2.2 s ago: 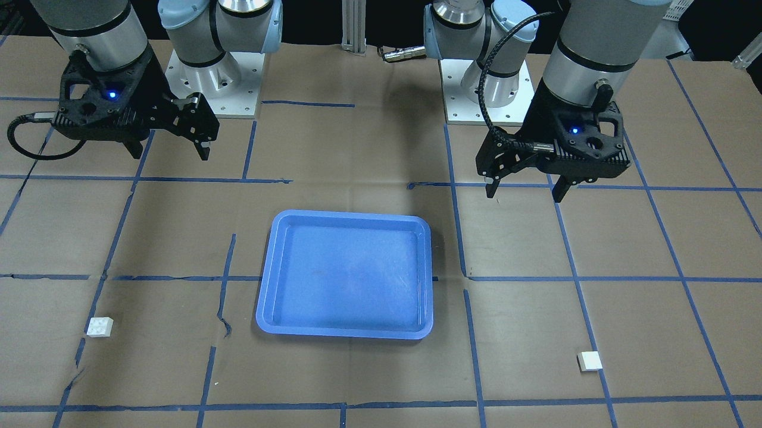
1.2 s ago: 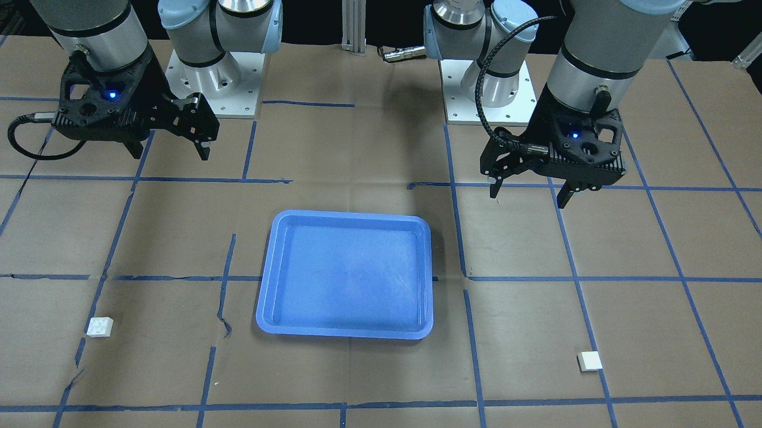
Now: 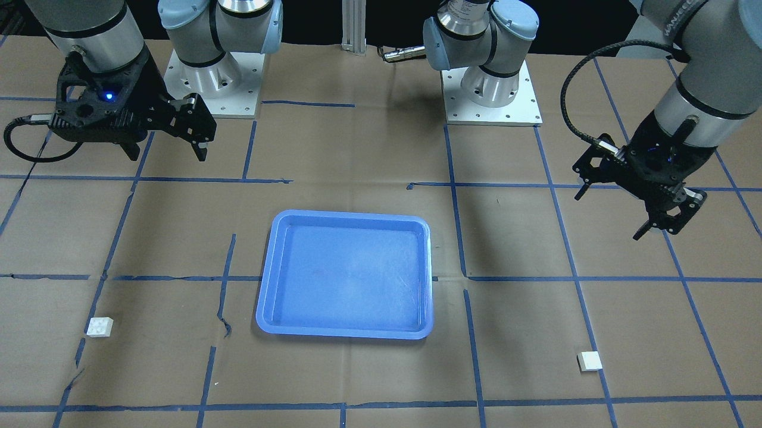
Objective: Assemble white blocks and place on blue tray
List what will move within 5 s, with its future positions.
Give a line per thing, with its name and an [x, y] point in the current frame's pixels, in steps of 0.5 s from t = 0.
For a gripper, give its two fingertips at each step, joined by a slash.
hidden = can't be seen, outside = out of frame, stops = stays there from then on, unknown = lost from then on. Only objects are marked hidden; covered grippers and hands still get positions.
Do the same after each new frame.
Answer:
white block: [589, 360] [589, 360] [589, 360] [589, 360] [589, 360] [552, 345] [489, 320] [427, 295] [391, 280] [376, 274] [360, 267]
robot's left gripper: [631, 234]/[579, 199] [648, 279]/[611, 235] [646, 339]/[618, 293] [621, 375]/[599, 329] [605, 375]/[589, 333] [594, 365]/[587, 344] [559, 365]/[553, 347] [449, 326]/[449, 309] [381, 279]/[382, 263] [358, 270]/[359, 255] [360, 274]/[361, 259]
robot's right gripper: [203, 157]/[141, 157] [172, 159]/[107, 170] [107, 159]/[41, 186] [48, 172]/outside [1, 184]/outside [14, 215]/outside [19, 251]/outside [52, 283]/[30, 332] [74, 291]/[56, 338] [88, 297]/[70, 343] [102, 299]/[87, 344]

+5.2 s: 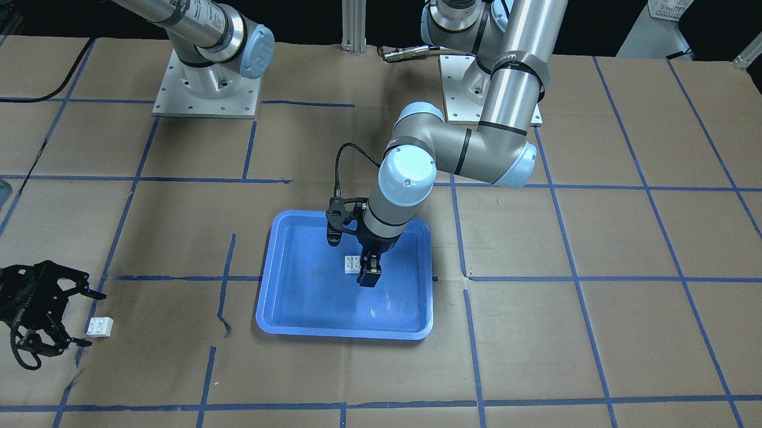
white block: [100, 327] [100, 327] [100, 326] [104, 324] [112, 324] [120, 323] [189, 309] [262, 294] [303, 282] [318, 273] [323, 270]
robot's left gripper: [363, 277]/[364, 244] [387, 252]/[382, 209] [437, 213]/[408, 173] [485, 184]/[433, 163] [491, 183]/[435, 173] [492, 189]/[435, 180] stops
robot's right gripper: [104, 299]/[90, 344] [106, 302]/[92, 343] [105, 312]/[96, 338] [101, 318]/[95, 335] [96, 321]/[90, 339] [113, 319]/[108, 338] [185, 299]/[183, 318] [263, 287]/[263, 305] [303, 276]/[303, 293] [319, 266]/[318, 281] [328, 264]/[327, 279]

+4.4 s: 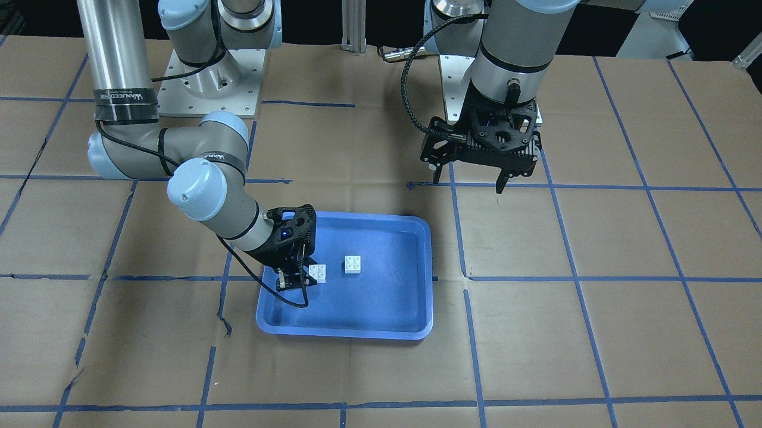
white block: [317, 273] [322, 271] [328, 268] [332, 266] stops
robot's right gripper: [314, 268]/[313, 283] [328, 264]/[327, 279] [328, 260]/[327, 275] [330, 259]/[329, 274] stops

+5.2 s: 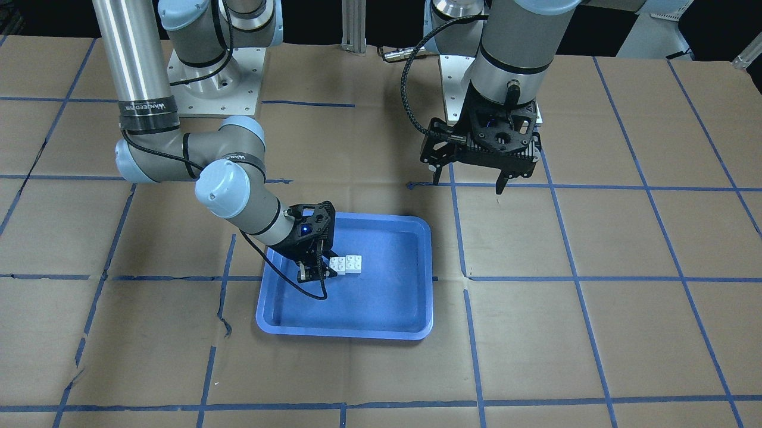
robot's right gripper: [336, 259]/[335, 273] [336, 258]/[335, 273] [336, 258]/[334, 273] [336, 258]/[334, 273] [336, 258]/[335, 272] [337, 254]/[335, 275] [334, 246]/[329, 284] [333, 250]/[324, 289] [324, 252]/[311, 294] [296, 255]/[271, 298] [267, 258]/[231, 300]

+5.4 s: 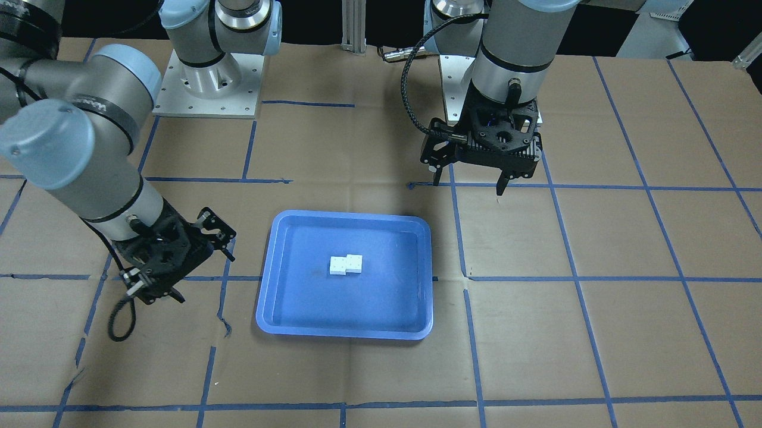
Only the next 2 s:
robot's right gripper: [223, 258]/[175, 293] [176, 248]/[112, 260] [193, 224]/[130, 224] [207, 205]/[144, 202] [200, 189]/[138, 186]

